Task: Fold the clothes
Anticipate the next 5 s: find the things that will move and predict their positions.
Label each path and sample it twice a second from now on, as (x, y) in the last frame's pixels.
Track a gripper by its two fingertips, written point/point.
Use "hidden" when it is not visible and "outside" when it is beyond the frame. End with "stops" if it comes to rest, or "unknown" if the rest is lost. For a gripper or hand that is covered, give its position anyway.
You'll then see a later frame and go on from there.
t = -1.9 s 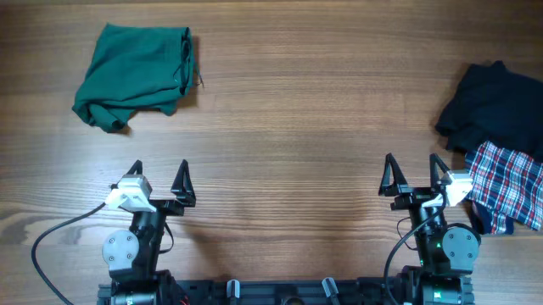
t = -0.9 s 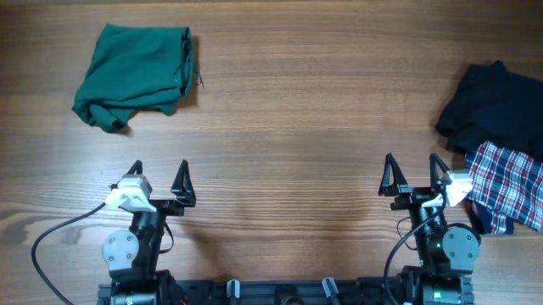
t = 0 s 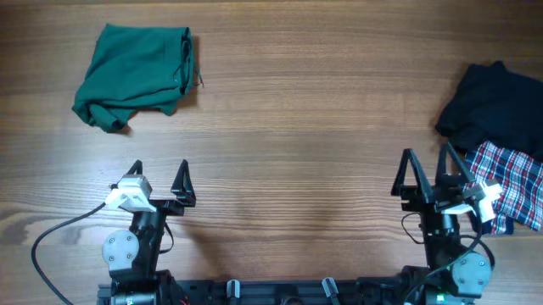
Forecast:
black shirt: (497, 110) (497, 110) (497, 110) (497, 110) (497, 109) (496, 108) (466, 76) (418, 65) (302, 137) stops
robot's right gripper: (410, 150)/(444, 143) (485, 65)/(524, 96) (508, 80)/(529, 115) (490, 113)/(501, 151) (500, 108)/(505, 132) (502, 117)/(502, 118) (540, 55)/(540, 55) (437, 28)/(437, 28) (312, 37)/(312, 35) (310, 52)/(316, 56) (355, 85)/(388, 98)

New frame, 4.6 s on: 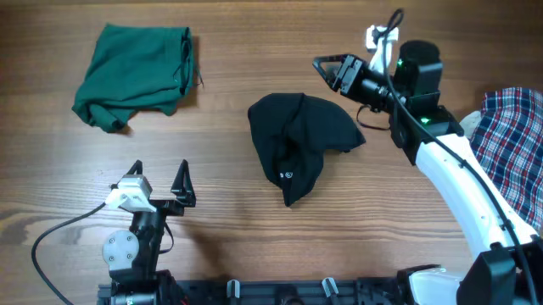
green folded garment: (137, 75) (137, 75) (137, 75) (137, 75) (137, 75) (137, 75) (136, 74) (125, 72) (120, 68) stops
robot's left gripper: (141, 162)/(183, 161) (132, 163)/(175, 159) (117, 133)/(163, 130) (105, 47)/(142, 41) (114, 51)/(153, 47) (119, 70)/(148, 66) (137, 73)/(137, 73) (119, 66)/(119, 66) (113, 55)/(113, 55) (108, 53)/(108, 53) (108, 38)/(108, 38)
robot's right gripper: (318, 63)/(330, 69) (355, 84)/(392, 98) (392, 81)/(427, 101) (388, 93)/(423, 113) (397, 96)/(433, 117) (397, 98)/(434, 119) (397, 98)/(434, 119) (397, 98)/(433, 119) (396, 99)/(432, 120) (393, 104)/(429, 124) (393, 107)/(429, 128)

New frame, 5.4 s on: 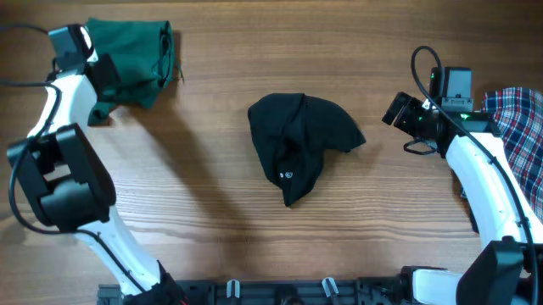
green folded garment: (117, 67) (117, 66) (117, 53) (117, 54) (117, 55) (122, 55) (124, 55) (123, 56) (122, 56) (112, 56) (106, 58)
robot's left gripper: (102, 73)/(102, 73) (110, 77)/(110, 77) (108, 60)/(109, 60) (98, 50)/(98, 50) (74, 101)/(74, 101) (100, 93)/(100, 93) (113, 85)/(113, 85) (120, 38)/(120, 38) (148, 39)/(149, 38) (118, 53)/(120, 52) (129, 19)/(140, 16)
robot's right gripper: (392, 111)/(428, 132) (392, 111)/(428, 132) (391, 111)/(427, 132) (391, 110)/(426, 131) (391, 110)/(426, 131) (390, 109)/(424, 131) (389, 109)/(424, 131) (385, 106)/(419, 128) (382, 106)/(415, 128) stops

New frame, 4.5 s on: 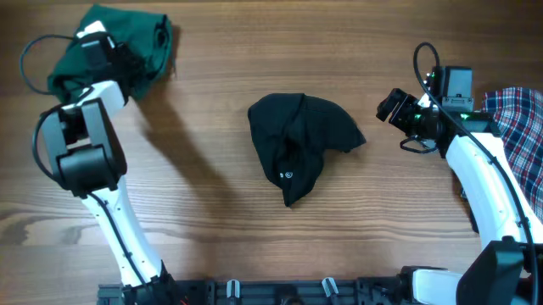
black shirt: (300, 139) (300, 139) (300, 139) (301, 138) (301, 136) (308, 131) (316, 126) (316, 126) (316, 126) (311, 122) (286, 96)
robot's left gripper: (118, 53)/(120, 52) (129, 19)/(140, 16) (217, 107)/(234, 104) (230, 123)/(247, 121) (228, 123)/(246, 121) (234, 130)/(234, 130) (259, 137)/(273, 138) (274, 108)/(298, 123) (298, 109)/(316, 131) (293, 102)/(293, 103) (275, 62)/(275, 62)
robot's right gripper: (382, 107)/(415, 129) (379, 108)/(412, 130) (350, 130)/(383, 136) (301, 164)/(334, 149) (300, 138)/(329, 123) (337, 100)/(348, 98) (340, 61)/(378, 61) (341, 68)/(386, 70) (373, 73)/(416, 82) stops

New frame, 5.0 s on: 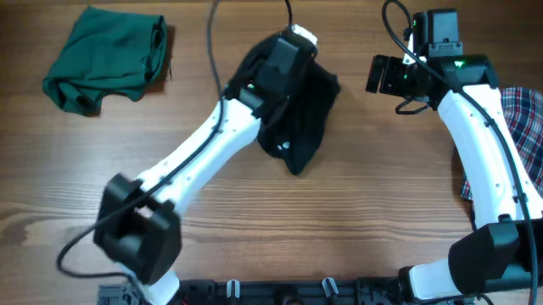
black shirt: (286, 96) (277, 72) (267, 75) (271, 69) (271, 69) (263, 67) (253, 60) (246, 58) (247, 64) (247, 66) (240, 86)
robot's left gripper: (275, 62)/(275, 62) (252, 13)/(252, 13) (249, 12)/(250, 12) (253, 2)/(253, 2) (252, 0)/(254, 0) (251, 3)/(253, 4) outside (221, 19)/(223, 20) (232, 13)/(233, 13) (235, 17)/(236, 17) (222, 23)/(223, 23)
robot's right gripper: (372, 77)/(416, 86) (361, 78)/(403, 87) (329, 79)/(361, 82) (300, 89)/(326, 84) (300, 89)/(312, 87) (290, 77)/(290, 77) (315, 42)/(315, 42) (333, 39)/(341, 42) (268, 71)/(285, 71) (268, 67)/(285, 66) (275, 66)/(291, 59)

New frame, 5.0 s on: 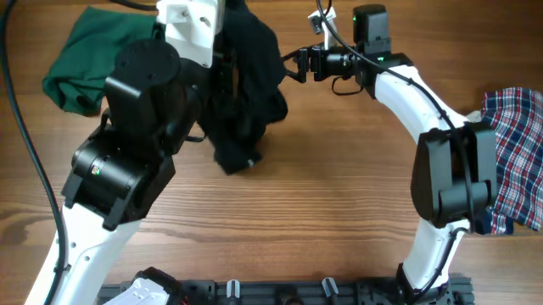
black shirt: (240, 86) (246, 85) (249, 83) (249, 80) (248, 80) (248, 80) (248, 80) (261, 96) (279, 94) (291, 92) (297, 91)
robot's left gripper: (222, 23)/(223, 23) (225, 17)/(225, 17) (217, 13)/(217, 13) (222, 9)/(222, 9) (222, 8)/(222, 8) (222, 8)/(222, 8) (222, 8)/(222, 8) (206, 0)/(237, 7) (236, 48)/(264, 58) (208, 82)/(230, 85) (214, 109)/(237, 115)
robot's right gripper: (275, 66)/(291, 59) (280, 80)/(275, 76) (288, 69)/(281, 69) (295, 62)/(288, 63) (304, 78)/(317, 93) (294, 74)/(299, 79) (275, 73)/(275, 75) (287, 43)/(287, 43) (321, 31)/(321, 31) (342, 22)/(342, 22) (347, 21)/(347, 21)

